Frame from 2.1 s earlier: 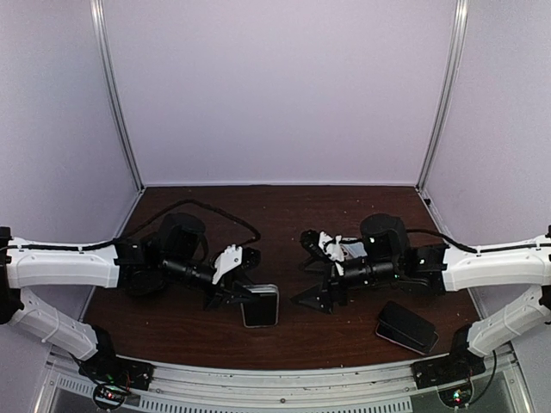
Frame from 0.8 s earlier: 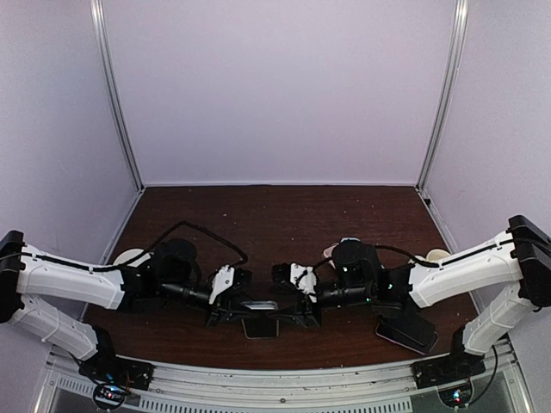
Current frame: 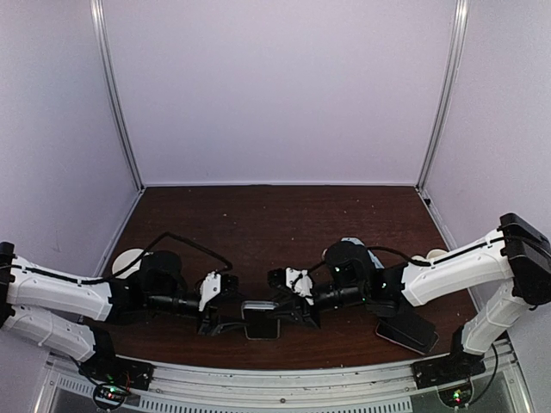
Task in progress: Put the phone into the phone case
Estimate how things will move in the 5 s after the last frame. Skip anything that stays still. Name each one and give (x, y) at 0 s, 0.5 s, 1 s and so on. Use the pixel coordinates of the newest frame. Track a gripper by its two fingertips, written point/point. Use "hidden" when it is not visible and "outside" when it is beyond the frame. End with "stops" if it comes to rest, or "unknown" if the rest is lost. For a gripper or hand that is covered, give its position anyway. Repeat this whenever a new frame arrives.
phone in clear case: (261, 320) (264, 321) (265, 321) (266, 320) (267, 318) (267, 314) (267, 310) (264, 303) (254, 291) (244, 278) (237, 269)
left gripper: (249, 324)/(244, 300) (256, 315)/(255, 308) (257, 315)/(256, 309) (260, 315)/(258, 309) (262, 316)/(260, 309) (259, 310)/(255, 294) (256, 303)/(249, 279) (250, 295)/(241, 267) (237, 282)/(226, 263) (225, 269)/(211, 259) (215, 260)/(200, 256)
right gripper: (265, 315)/(268, 307) (267, 319)/(269, 310) (261, 318)/(265, 308) (262, 318)/(266, 308) (263, 318)/(267, 308) (267, 315)/(272, 305) (271, 312)/(277, 302) (271, 306)/(277, 295) (260, 291)/(266, 280) (250, 277)/(254, 264) (244, 269)/(247, 253)

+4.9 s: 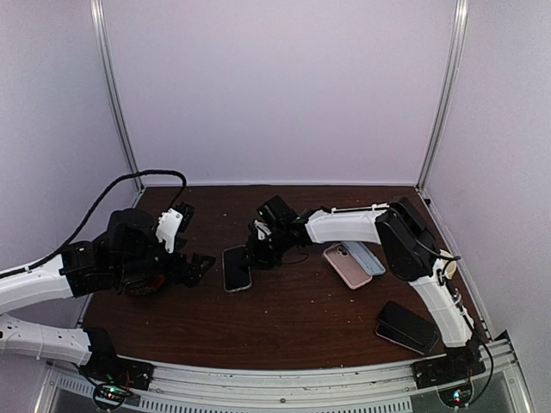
light blue phone case: (363, 256) (363, 256) (363, 256) (363, 256) (363, 256) (365, 256) (342, 281) (305, 320) (299, 321) (293, 321) (286, 327)
right gripper: (242, 267)/(245, 253) (251, 274)/(251, 255) (282, 269)/(289, 253) (313, 263)/(327, 251) (344, 258)/(365, 250) (353, 256)/(366, 251) (333, 283)/(344, 279) (291, 327)/(305, 323) (296, 329)/(301, 319) (302, 331)/(299, 313) (307, 332)/(294, 312)

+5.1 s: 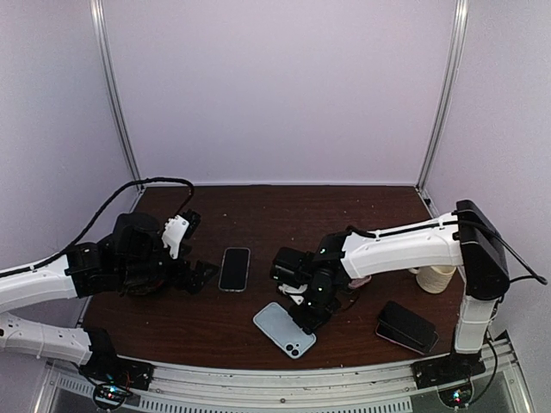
light blue phone case: (284, 330) (285, 321) (285, 318) (285, 317) (283, 315) stops
left gripper: (219, 268)/(202, 262) (217, 268)/(202, 262) (212, 300)/(220, 282) (230, 307)/(250, 293) (236, 318)/(256, 308) (237, 324)/(261, 318) (233, 318)/(259, 312) (230, 312)/(255, 302) stops
right gripper: (308, 333)/(293, 313) (292, 318)/(297, 309) (315, 278)/(331, 292) (327, 332)/(324, 310) (314, 326)/(307, 305) (304, 318)/(295, 299) (320, 306)/(311, 287) (345, 307)/(343, 286) (354, 326)/(366, 303) (361, 337)/(382, 314) (359, 329)/(382, 308)

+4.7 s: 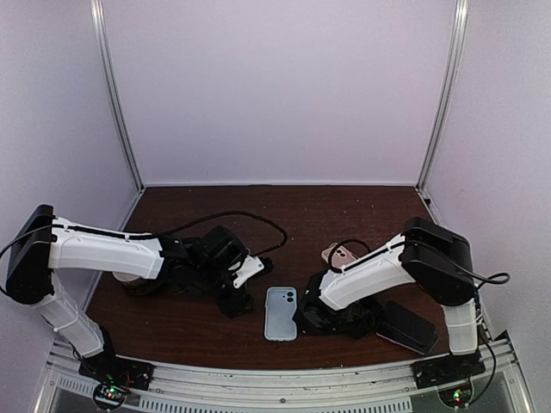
black phone: (406, 324) (397, 315) (387, 306) (371, 300) (324, 281) (295, 253) (284, 236) (277, 221) (275, 215) (275, 212) (275, 210)
left gripper: (229, 317)/(253, 307) (228, 314)/(254, 304) (227, 311)/(254, 300) (226, 307)/(256, 294) (268, 294)/(261, 290) (274, 307)/(261, 259) (273, 279)/(263, 239) (275, 236)/(265, 225) (276, 222)/(266, 219) (276, 217)/(267, 216) (276, 213)/(268, 213)
right gripper: (362, 337)/(384, 314) (358, 324)/(380, 305) (354, 312)/(377, 296) (345, 300)/(366, 288) (317, 278)/(326, 268) (295, 248)/(300, 236) (287, 232)/(291, 218) (282, 220)/(286, 205) (283, 216)/(287, 199) (287, 214)/(290, 197) (290, 212)/(293, 194)

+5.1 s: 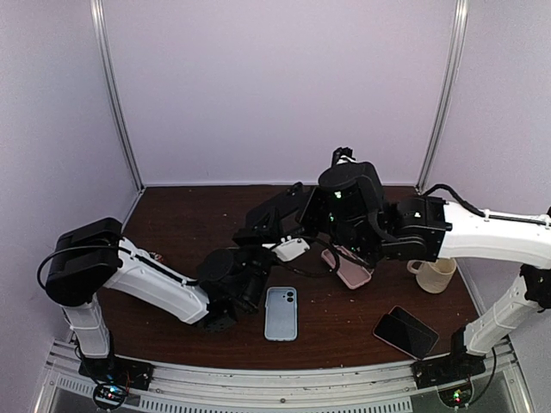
light blue phone case: (281, 314) (281, 314) (281, 314) (281, 314) (281, 314) (281, 314) (281, 314) (286, 314) (296, 312) stops
black phone: (275, 209) (252, 196) (236, 190) (248, 213) (249, 218) (275, 232) (334, 259) (341, 261) (342, 266) (309, 292) (295, 306)
left gripper: (276, 212)/(268, 212) (253, 202)/(245, 198) (237, 199)/(231, 193) (251, 223)/(243, 215) (253, 230)/(245, 220) (243, 262)/(246, 250) (221, 328)/(247, 315) (244, 343)/(268, 334) (241, 320)/(273, 309) (220, 303)/(238, 283) (209, 297)/(221, 272)
right gripper: (291, 212)/(294, 194) (297, 211)/(290, 185) (293, 215)/(271, 179) (246, 217)/(231, 185) (247, 225)/(231, 196) (272, 240)/(258, 214) (329, 262)/(322, 243) (335, 262)/(329, 244) (334, 267)/(327, 248) (299, 291)/(292, 272) (283, 305)/(274, 287)

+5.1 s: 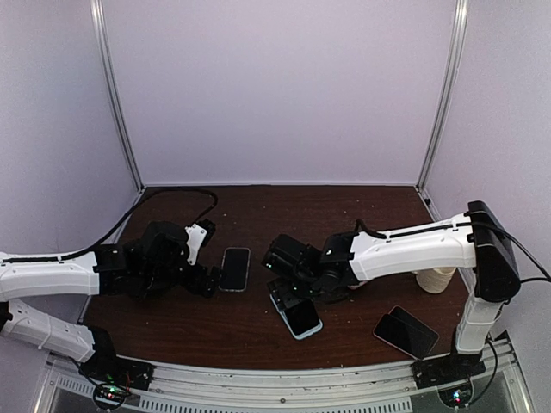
left gripper: (209, 297)/(221, 272) (209, 298)/(222, 272) (209, 298)/(223, 272) (210, 299)/(224, 273) (210, 300)/(226, 275) (224, 315)/(247, 301) (229, 321)/(254, 310) (230, 322)/(255, 311) (228, 320)/(253, 309) (227, 318)/(252, 307) (227, 316)/(251, 304)
right gripper: (283, 307)/(274, 288) (282, 309)/(273, 290) (277, 310)/(269, 290) (274, 318)/(267, 299) (280, 310)/(269, 289) (317, 316)/(308, 295) (317, 324)/(309, 303) (305, 328)/(295, 306) (291, 328)/(280, 306) (289, 321)/(277, 299) (288, 326)/(276, 302)

